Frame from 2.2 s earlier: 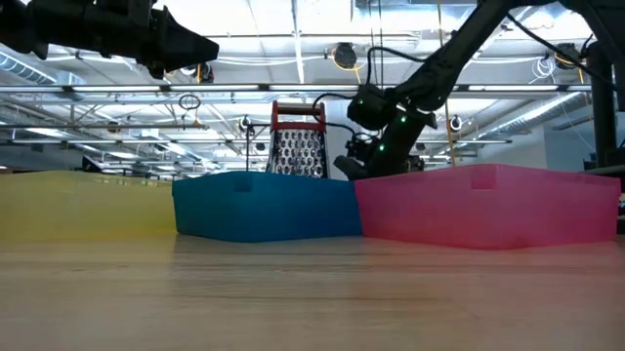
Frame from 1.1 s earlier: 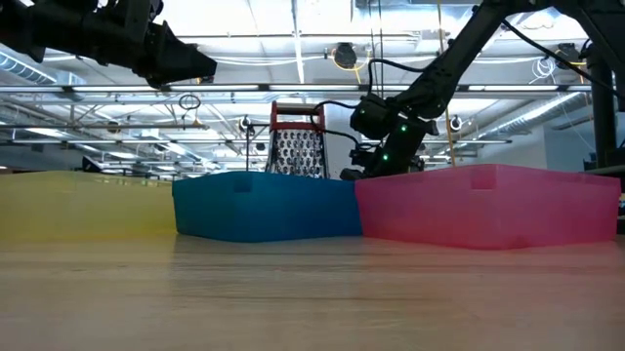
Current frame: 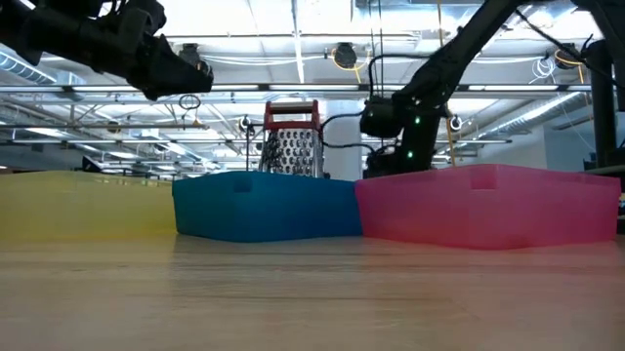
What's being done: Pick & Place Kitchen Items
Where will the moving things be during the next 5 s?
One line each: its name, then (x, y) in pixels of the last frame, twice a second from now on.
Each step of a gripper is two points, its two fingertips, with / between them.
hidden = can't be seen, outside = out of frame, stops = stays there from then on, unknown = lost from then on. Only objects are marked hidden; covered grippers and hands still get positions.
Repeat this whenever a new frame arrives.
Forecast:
wooden spatula: hidden (394, 136) (327, 48) (334, 48) (337, 52) (338, 57) (339, 61) (312, 64) (235, 65) hidden hidden
robot's left gripper: (212, 86)/(212, 81) (211, 92)/(212, 85) (250, 66)/(249, 56) (309, 51)/(311, 39) (330, 57)/(336, 47) (341, 47)/(346, 36) (355, 56)/(357, 53) (340, 93)/(342, 91) (251, 94)/(253, 93) (143, 145)/(145, 146) (89, 190)/(91, 191)
robot's right gripper: (398, 221)/(399, 220) (379, 138)/(381, 138) (316, 45)/(317, 46) (316, 27)/(317, 30) (317, 33)/(318, 36) (317, 27)/(318, 30) (317, 34)/(318, 39) (326, 77)/(330, 85) (332, 88)/(336, 98) stops

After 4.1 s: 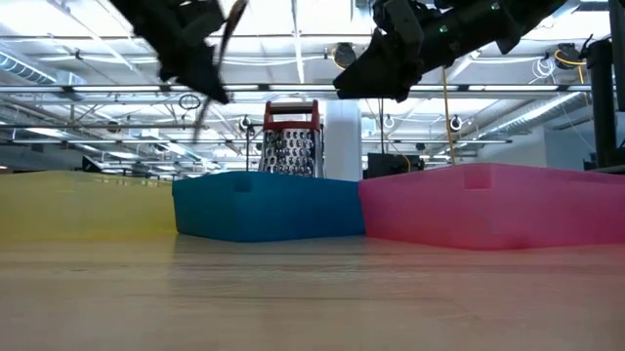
robot's left gripper: (230, 101)/(231, 100) (132, 156)/(134, 156) (79, 196)/(81, 198) (72, 217)/(75, 219) (86, 217)/(89, 219) (124, 197)/(127, 198) (162, 159)/(162, 159) (166, 106)/(166, 106) (144, 55)/(144, 54) (137, 50)/(137, 49) (139, 45)/(138, 44)
robot's right gripper: (331, 87)/(335, 96) (332, 90)/(337, 99) (332, 90)/(337, 99) (332, 90)/(337, 99) (332, 90)/(337, 99) (332, 90)/(337, 99) (333, 89)/(337, 97) (342, 87)/(342, 87) (396, 40)/(396, 40) (448, 23)/(448, 23) (479, 32)/(479, 33)

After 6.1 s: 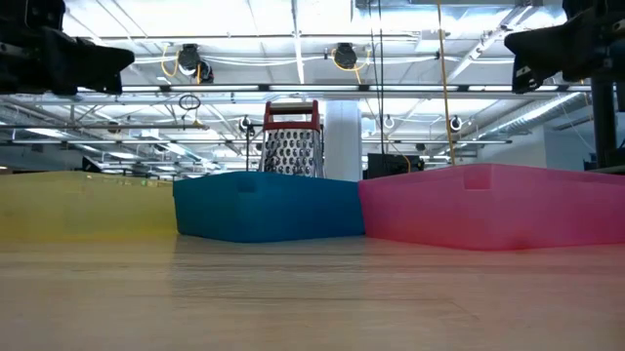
robot's right gripper: (505, 39)/(505, 39) (499, 68)/(499, 69) (500, 81)/(499, 81) stops

